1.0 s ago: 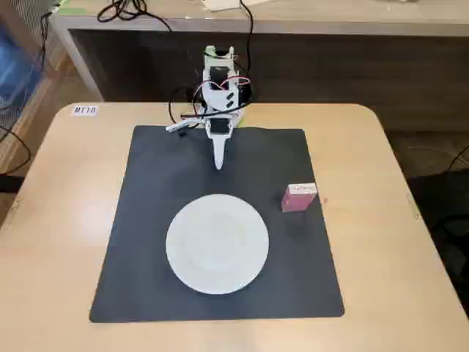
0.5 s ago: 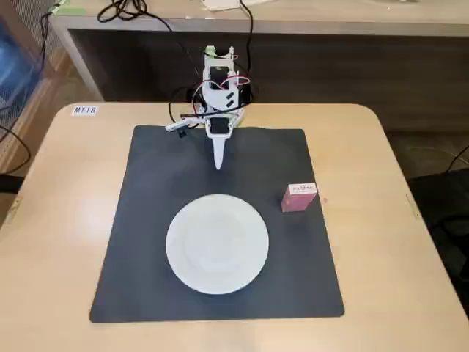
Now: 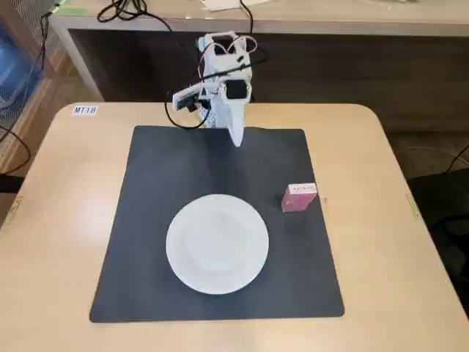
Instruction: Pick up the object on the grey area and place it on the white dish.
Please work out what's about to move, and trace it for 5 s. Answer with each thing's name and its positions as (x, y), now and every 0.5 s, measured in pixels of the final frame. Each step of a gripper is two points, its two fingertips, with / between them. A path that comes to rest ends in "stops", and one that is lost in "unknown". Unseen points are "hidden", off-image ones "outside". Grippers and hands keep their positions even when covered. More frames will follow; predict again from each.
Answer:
small pink box: (298, 198) (298, 198) (298, 198) (298, 198) (298, 199) (298, 200) (299, 202) (294, 211) (240, 231) (224, 232) (222, 232)
white robot gripper: (237, 146)/(237, 143) (309, 139)/(306, 137) (329, 170)/(322, 161) (325, 187)/(313, 165) (315, 196)/(303, 171) (304, 205)/(297, 185) (298, 212)/(294, 197) (293, 220)/(288, 206) (239, 239)/(237, 223) (224, 241)/(222, 226) (225, 249)/(219, 227)

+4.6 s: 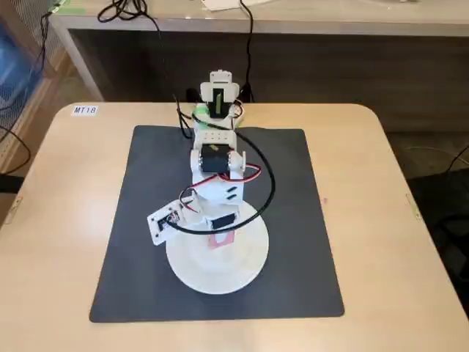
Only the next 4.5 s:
white robot gripper: (221, 241)/(218, 227) (226, 251)/(219, 227) (232, 261)/(219, 227) (232, 244)/(218, 211) (223, 188)/(217, 171) (216, 144)/(216, 141) (217, 150)/(217, 147) (220, 159)/(220, 156) (225, 168)/(225, 165) (226, 169)/(226, 166)

